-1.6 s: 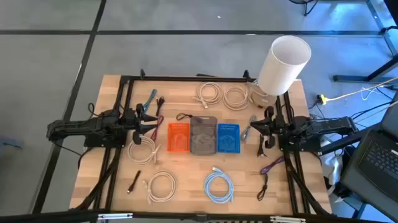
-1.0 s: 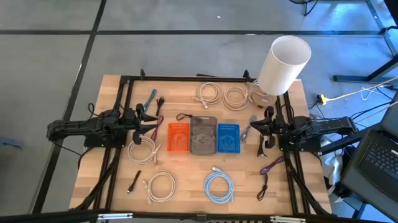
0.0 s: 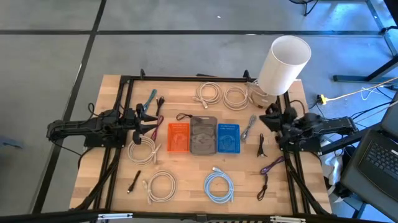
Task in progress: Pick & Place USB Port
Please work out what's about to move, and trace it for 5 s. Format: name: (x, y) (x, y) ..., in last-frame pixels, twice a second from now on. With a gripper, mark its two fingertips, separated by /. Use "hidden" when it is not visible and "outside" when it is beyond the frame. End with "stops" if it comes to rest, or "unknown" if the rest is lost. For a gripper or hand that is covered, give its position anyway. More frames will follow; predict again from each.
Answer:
teal bundled cable: (149, 102) (149, 102) (149, 102) (149, 102) (149, 102) (149, 102) (149, 102) (148, 101) (142, 97) (155, 89) (175, 107)
robot's left gripper: (159, 120)/(159, 125) (158, 118)/(158, 123) (149, 100)/(148, 103) (146, 88)/(148, 91) (145, 96)/(149, 97) (142, 97)/(146, 99) (147, 103)/(151, 105) (148, 103)/(150, 105) (143, 101)/(143, 101) (157, 92)/(158, 92) (178, 112)/(178, 112)
robot's right gripper: (261, 117)/(261, 116) (258, 103)/(258, 101) (234, 98)/(235, 97) (251, 82)/(252, 81) (253, 81)/(254, 80) (253, 81)/(254, 80) (252, 82)/(253, 81) (252, 82)/(253, 81) (253, 84)/(254, 83) (254, 84)/(255, 83) (258, 84)/(259, 83)

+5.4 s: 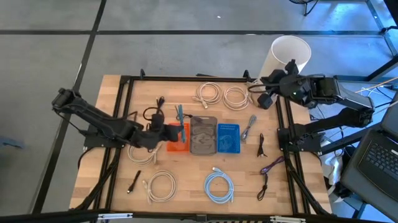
teal bundled cable: (182, 123) (175, 116) hidden hidden hidden hidden (173, 135) stops
robot's left gripper: (183, 126)/(184, 126) (173, 121)/(173, 121) (176, 132)/(176, 132) (172, 135)/(172, 135) (172, 137)/(172, 137) (172, 137)/(176, 137) (161, 113)/(168, 116) (150, 93)/(156, 97) (146, 87)/(152, 91) stops
robot's right gripper: (260, 79)/(261, 78) (260, 79)/(261, 78) (261, 80)/(262, 78) (260, 80)/(261, 79) (260, 80)/(262, 79) (261, 80)/(262, 79) (255, 87)/(255, 85) (228, 94)/(231, 88) (232, 99)/(238, 92) (228, 103)/(232, 95) (228, 104)/(232, 97)

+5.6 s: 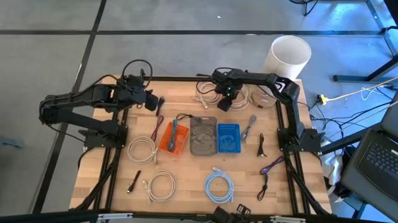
white coiled cable: (236, 98) (236, 97) (238, 96) (229, 101) (208, 116) (187, 132) (187, 136) (192, 137) (198, 136) stops
robot's right gripper: (228, 105)/(230, 102) (228, 105)/(229, 105) (229, 104)/(229, 103) (228, 106)/(228, 106) (202, 114)/(202, 114) (187, 135)/(188, 135) (186, 139)/(186, 139) (195, 140)/(195, 139) (197, 136)/(197, 136) (193, 135)/(195, 133) (210, 114)/(206, 109)

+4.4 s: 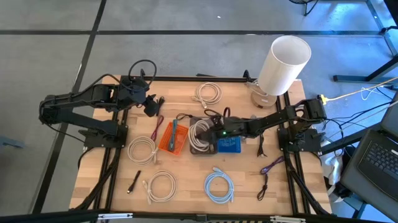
robot's right gripper: (194, 136)/(196, 135) (204, 119)/(200, 115) (204, 107)/(205, 98) (239, 107)/(244, 105) (252, 117)/(257, 116) (252, 126)/(257, 126) (247, 128)/(252, 129) (259, 143)/(264, 143) (257, 148)/(262, 149) (259, 148)/(260, 148) (252, 143)/(253, 143)

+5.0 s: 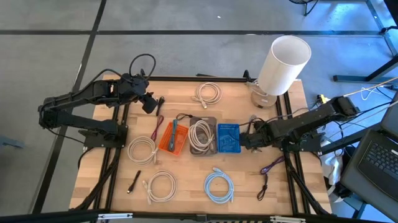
black bundled cable: (256, 142) hidden (229, 132) (225, 135) (223, 136) (222, 138) stops
robot's left gripper: (147, 87)/(153, 93) (147, 87)/(153, 93) (148, 87)/(153, 93) (148, 87)/(153, 93) (147, 87)/(153, 93) (147, 87)/(153, 93) (147, 87)/(153, 93) (148, 89)/(153, 95) (142, 122)/(145, 128) (141, 135)/(140, 142) (144, 138)/(144, 145)
robot's right gripper: (252, 143)/(253, 143) (233, 125)/(234, 125) (225, 132)/(227, 131) (223, 137)/(224, 137) (221, 142)/(222, 141) (219, 143)/(225, 141) (218, 135)/(225, 133) (221, 109)/(229, 107) (222, 95)/(230, 91) stops

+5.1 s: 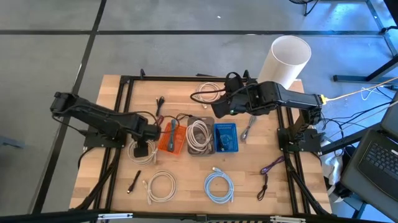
white coiled cable: (143, 151) (142, 151) (143, 153) (156, 148) (172, 140) (180, 127) (189, 119) (198, 113) (179, 103) (183, 97) (193, 97)
robot's left gripper: (145, 139)/(145, 146) (149, 139)/(148, 146) (144, 143)/(144, 144) (141, 142)/(141, 143) (172, 130)/(172, 131) (181, 113)/(180, 113) (193, 110)/(192, 111) (198, 98)/(198, 99) (185, 91)/(185, 92) (189, 86)/(189, 86) (208, 85)/(207, 86)
robot's right gripper: (221, 96)/(229, 92) (221, 97)/(229, 92) (221, 97)/(229, 92) (221, 97)/(229, 92) (222, 97)/(229, 92) (226, 94)/(234, 89) (233, 89)/(240, 84) (240, 86)/(248, 81) (237, 93)/(244, 88) (209, 104)/(214, 97) (205, 107)/(209, 100)

